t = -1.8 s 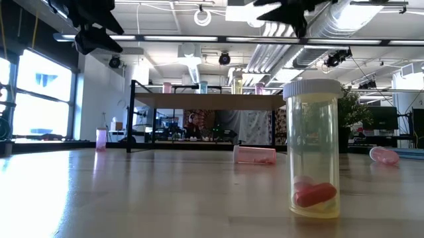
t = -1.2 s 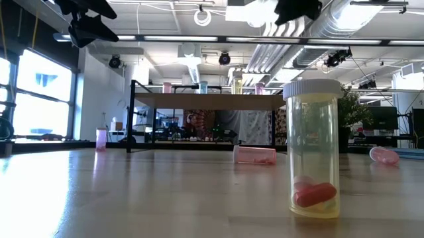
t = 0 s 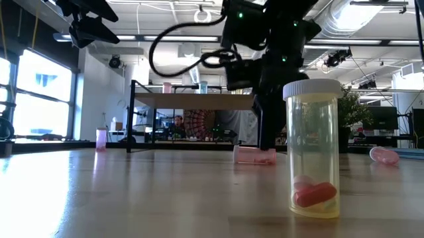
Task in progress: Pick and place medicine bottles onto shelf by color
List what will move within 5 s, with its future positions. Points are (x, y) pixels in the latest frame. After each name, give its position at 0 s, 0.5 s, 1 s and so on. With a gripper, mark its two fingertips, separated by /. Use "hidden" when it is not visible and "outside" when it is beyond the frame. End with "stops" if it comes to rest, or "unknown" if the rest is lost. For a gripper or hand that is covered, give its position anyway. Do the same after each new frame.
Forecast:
pink pill bottle: (254, 155) (253, 155) (216, 115) (162, 28) hidden hidden hidden (159, 4) (160, 10) stops
robot's left gripper: (122, 44)/(121, 26) (122, 44)/(121, 26) (121, 39)/(119, 21) (136, 12)/outside outside outside outside outside (155, 20)/(159, 3) (159, 26)/(163, 10) (159, 22)/(162, 6)
robot's right gripper: (263, 150)/(261, 150) (264, 163)/(264, 163) (237, 133)/(238, 135) (158, 30)/(161, 36) outside outside (157, 5)/(160, 9) (159, 10)/(162, 14) (163, 16)/(165, 20) stops

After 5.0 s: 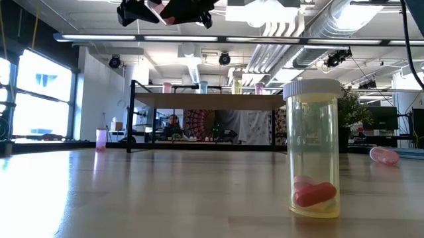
pink pill bottle: (161, 11) (162, 13) (162, 12) (160, 15) (158, 22) (155, 42) (156, 59) (159, 74) (160, 84) stops
robot's left gripper: (159, 22)/(162, 6) (161, 17)/(162, 9) (163, 14)/(164, 6) (162, 16)/(162, 9) (160, 21)/(161, 15) (155, 40)/(157, 36) (156, 58)/(158, 55) (157, 72)/(160, 70) (159, 78)/(161, 77) (159, 83)/(162, 82) (160, 83)/(162, 82)
robot's right gripper: (162, 16)/(165, 20) (163, 16)/(165, 21) (163, 16)/(166, 20) (162, 14)/(166, 21) (167, 17)/(172, 26) (183, 19)/(188, 27) (203, 31)/(208, 37) (209, 39)/(214, 43) stops

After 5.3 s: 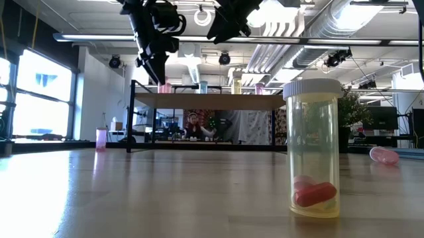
robot's left gripper: (159, 84)/(162, 83) (158, 84)/(162, 83) (154, 71)/(158, 69) (162, 40)/(163, 33) (155, 25)/(153, 11) (153, 0)/outside (153, 1)/outside (155, 6)/outside (156, 7)/outside stops
robot's right gripper: (208, 38)/(214, 43) (209, 40)/(215, 44) (218, 36)/(223, 43) (237, 30)/(242, 39) (272, 30)/(279, 41) (406, 38)/(403, 51) outside outside outside outside outside

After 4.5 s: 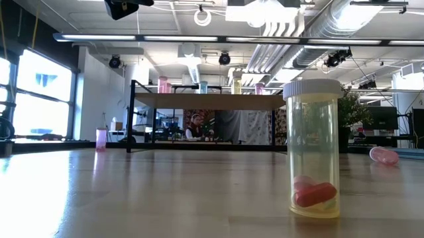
blue pill bottle: hidden hidden hidden (235, 32) (209, 28) (221, 33) (217, 40) (210, 56) (205, 59) (199, 48) (193, 37)
robot's left gripper: (156, 8)/outside (156, 9)/outside (157, 19)/(158, 3) (143, 37)/(143, 28) (141, 43)/(142, 35) (141, 44)/(143, 36) (141, 43)/(144, 35) (141, 44)/(143, 36) (153, 41)/(156, 34) (173, 50)/(175, 46) (187, 42)/(190, 37)
robot's right gripper: outside outside outside (238, 16)/(245, 30) (211, 18)/(216, 25) (225, 25)/(228, 29) (217, 27)/(219, 30) (213, 54)/(215, 56) (208, 57)/(209, 58) (203, 37)/(203, 41) (197, 27)/(197, 32)

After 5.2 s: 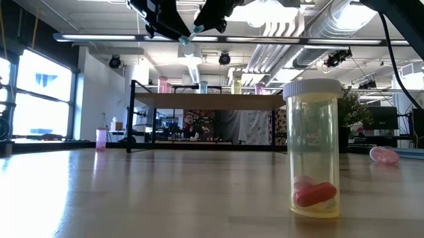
blue pill bottle: (191, 35) (189, 34) (190, 34) (190, 33) (194, 23) hidden hidden hidden hidden hidden (215, 12)
robot's left gripper: (187, 42)/(190, 37) (187, 43)/(189, 39) (187, 43)/(188, 40) (187, 42)/(188, 40) (191, 35)/(193, 32) (197, 7)/(200, 2) outside outside outside outside outside
robot's right gripper: (196, 25)/(196, 30) (194, 24)/(194, 29) (194, 25)/(195, 30) (194, 23)/(194, 31) (199, 7)/(202, 17) outside outside outside outside outside outside/(207, 2)

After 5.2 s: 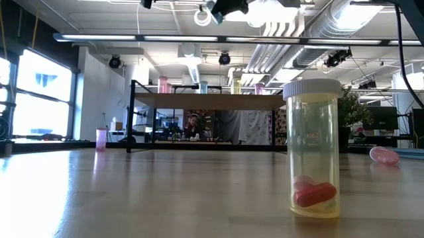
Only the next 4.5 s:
blue pill bottle: (215, 12) (209, 15) (203, 15) (200, 13) (199, 14) (199, 15) (199, 17) (196, 23) (188, 37) (184, 39)
robot's left gripper: outside (189, 7)/outside (192, 13)/outside (191, 20)/(192, 2) (198, 23)/(198, 6) (200, 17)/(200, 7) (200, 16)/(200, 8) (198, 23)/(198, 16) (187, 31)/(188, 27) (183, 33)/(185, 30)
robot's right gripper: (211, 11)/(212, 14) (211, 19)/(211, 23) (202, 17)/(203, 22) (200, 13)/(200, 18) (198, 15)/(199, 20) (199, 16)/(200, 21) (199, 16)/(200, 21) (200, 16)/(202, 27) (215, 21)/(218, 29) (227, 38)/(232, 42)

